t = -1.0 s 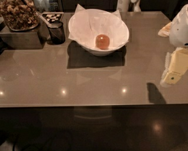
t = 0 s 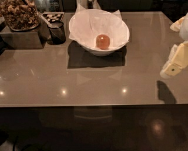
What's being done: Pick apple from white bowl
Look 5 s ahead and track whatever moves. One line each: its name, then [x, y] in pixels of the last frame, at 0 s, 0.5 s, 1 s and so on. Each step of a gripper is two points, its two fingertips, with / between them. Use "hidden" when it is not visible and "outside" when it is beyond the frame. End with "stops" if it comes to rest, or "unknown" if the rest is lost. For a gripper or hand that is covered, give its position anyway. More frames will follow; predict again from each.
robot gripper with yellow fingers: [163, 75]/[172, 28] [161, 63]/[174, 21] [160, 52]/[177, 14] [152, 44]/[170, 9] [131, 42]/[145, 10] [117, 41]/[128, 11] [115, 41]/[125, 12] [104, 38]/[112, 10] [100, 35]/[106, 11] [99, 34]/[103, 14] [97, 35]/[101, 17]

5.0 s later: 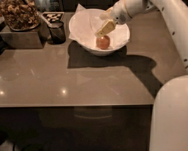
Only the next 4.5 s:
red apple: [103, 42] [103, 42] [103, 42] [103, 42] [103, 42] [102, 42] [102, 42] [103, 40] [105, 37] [110, 29]
robot gripper with yellow fingers: [97, 35]/[101, 17] [97, 38]/[101, 21] [98, 42]/[101, 24] [97, 44]/[100, 27] [97, 46]/[98, 30] [96, 47]/[97, 33] [95, 47]/[96, 36] [97, 45]/[97, 35] [99, 41]/[101, 30] [103, 33]/[104, 22]

